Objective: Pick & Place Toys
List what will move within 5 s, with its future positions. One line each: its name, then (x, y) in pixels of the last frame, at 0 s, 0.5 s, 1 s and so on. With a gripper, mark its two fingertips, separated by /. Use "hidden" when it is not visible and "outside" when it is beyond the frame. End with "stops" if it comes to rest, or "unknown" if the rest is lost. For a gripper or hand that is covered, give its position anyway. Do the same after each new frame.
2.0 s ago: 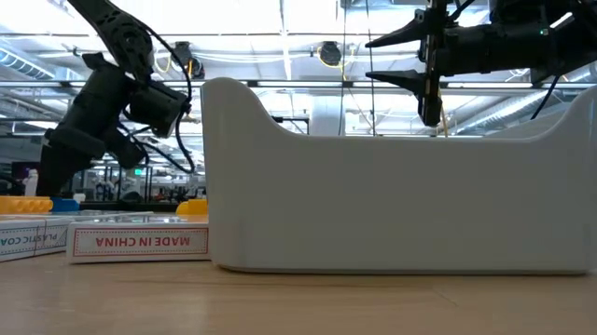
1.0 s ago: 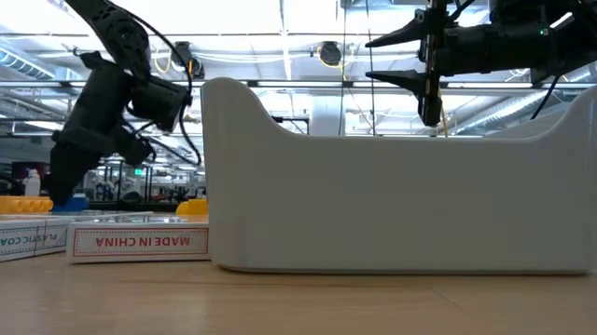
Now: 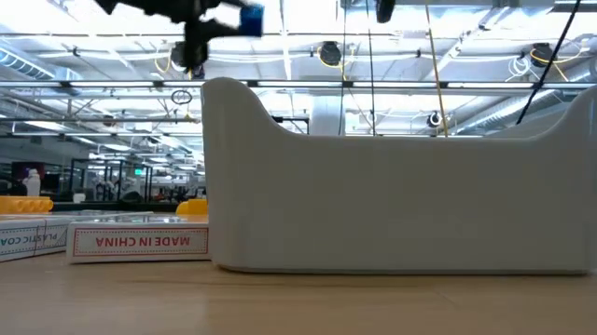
blue toy block: (252, 20) (285, 8) (285, 4) (286, 5) (285, 6) (287, 5) (287, 2) (289, 2) (307, 29) (332, 107) (334, 141)
robot's left gripper: (249, 31)/(250, 10) (282, 16)/outside (282, 6)/outside (281, 11)/outside (283, 16)/outside (285, 11)/outside (284, 9)/outside (287, 4)/outside (258, 2)/outside outside outside
robot's right gripper: outside outside/(289, 8) outside/(281, 9) outside/(281, 1) outside/(282, 5) outside/(283, 4) outside/(283, 1) outside (295, 1)/(296, 20) (318, 94)/(323, 103) (328, 123)/(333, 131)

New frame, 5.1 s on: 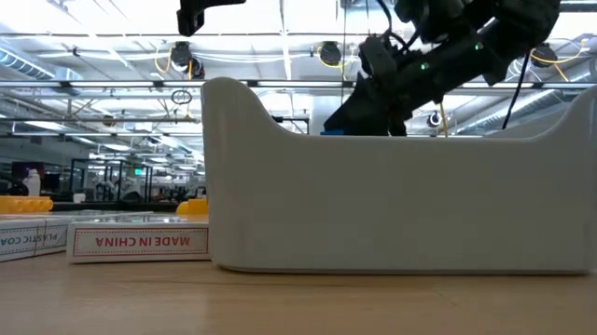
long yellow toy brick: (21, 205) (21, 205) (21, 205) (21, 205) (21, 205) (21, 205) (21, 205) (21, 205) (21, 205) (24, 205) (41, 205)
robot's left gripper: outside outside outside outside outside outside (184, 23)/outside (77, 73)/(100, 49) outside/(36, 146) outside (12, 198)/(54, 196)
robot's right gripper: (324, 128)/(329, 136) (294, 138)/(300, 144) (297, 159)/(303, 163) (298, 160)/(305, 164) (299, 162)/(308, 168) (295, 139)/(304, 147) (297, 66)/(303, 83) (297, 46)/(301, 66) (297, 49)/(302, 70) stops

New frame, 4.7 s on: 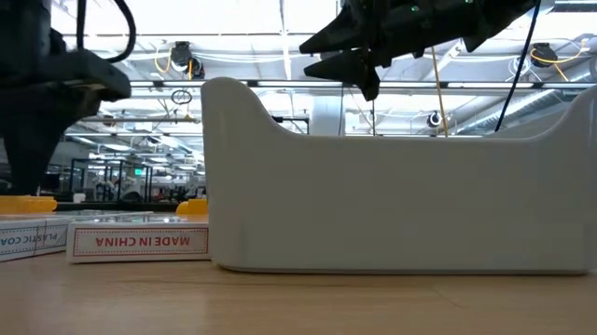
long yellow toy brick: (26, 205) (51, 206) (41, 205) (37, 206) (37, 206) (55, 174) (73, 142) (159, 69) (227, 22) hidden hidden
robot's left gripper: outside/(21, 195) (19, 198)/(59, 197) outside/(38, 213) outside/(34, 219) outside/(33, 219) (8, 215)/(25, 217) (34, 164)/(49, 160) (152, 68)/(161, 53) (221, 15)/outside outside outside
robot's right gripper: (298, 52)/(302, 72) (298, 52)/(303, 72) (298, 52)/(303, 73) (298, 52)/(303, 73) (298, 52)/(303, 73) (298, 52)/(303, 73) (294, 34)/(298, 55) outside outside outside outside

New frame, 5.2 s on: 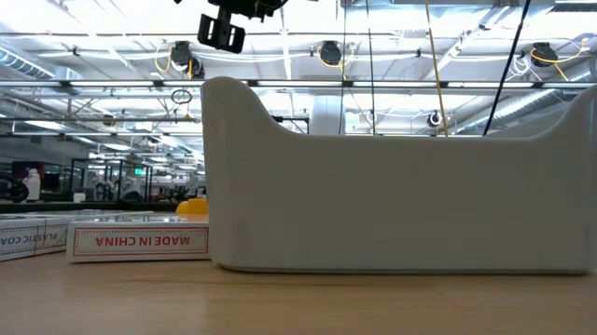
long yellow toy brick: hidden (302, 0) (303, 0) (312, 20) (322, 74) (329, 121) hidden hidden hidden hidden hidden
robot's left gripper: outside outside (284, 3)/outside (288, 29)/outside outside outside outside outside outside stops
robot's right gripper: outside outside outside (310, 8)/(302, 16) (321, 69)/(316, 77) (329, 124)/(327, 130) (322, 149)/(322, 155) (316, 168)/(317, 172) (299, 150)/(301, 156) (292, 163)/(294, 169) (290, 161)/(293, 167)

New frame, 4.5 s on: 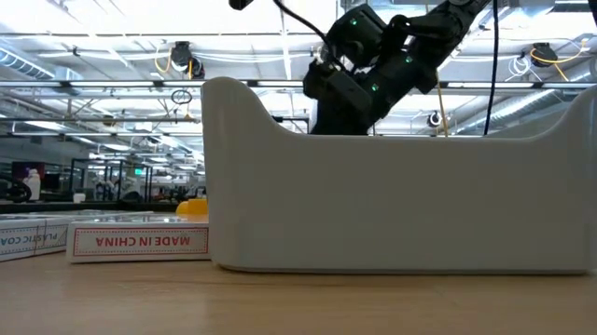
robot's right gripper: (292, 163)/(294, 169) (290, 161)/(293, 167) (290, 160)/(293, 168) (283, 119)/(288, 132) (260, 38)/(263, 69) outside/(279, 16) outside/(294, 30) (290, 1)/(296, 38) (295, 16)/(301, 50) stops

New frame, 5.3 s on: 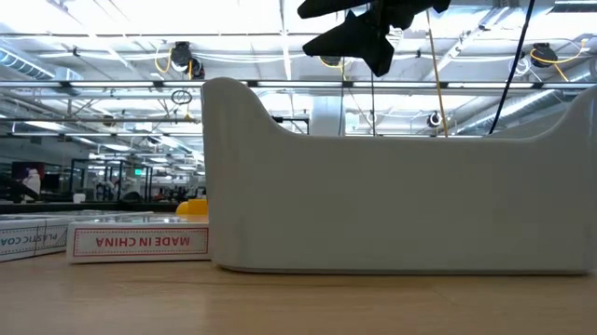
white playing card box: hidden hidden hidden hidden hidden (84, 73) (200, 65) (223, 58) (245, 50) (257, 48) (257, 52)
robot's left gripper: outside outside outside outside outside (113, 105)/(85, 63) (214, 90)/(203, 72) (255, 75)/(250, 63) (256, 67)/(250, 54) (265, 63)/(258, 51) (266, 63)/(258, 50)
robot's right gripper: (296, 17)/(302, 52) (296, 17)/(302, 52) (296, 17)/(302, 52) (296, 17)/(302, 52) outside/(280, 0) outside outside/(278, 39) (275, 26)/(286, 63) (278, 32)/(287, 69) (279, 33)/(286, 65) (282, 45)/(284, 55)

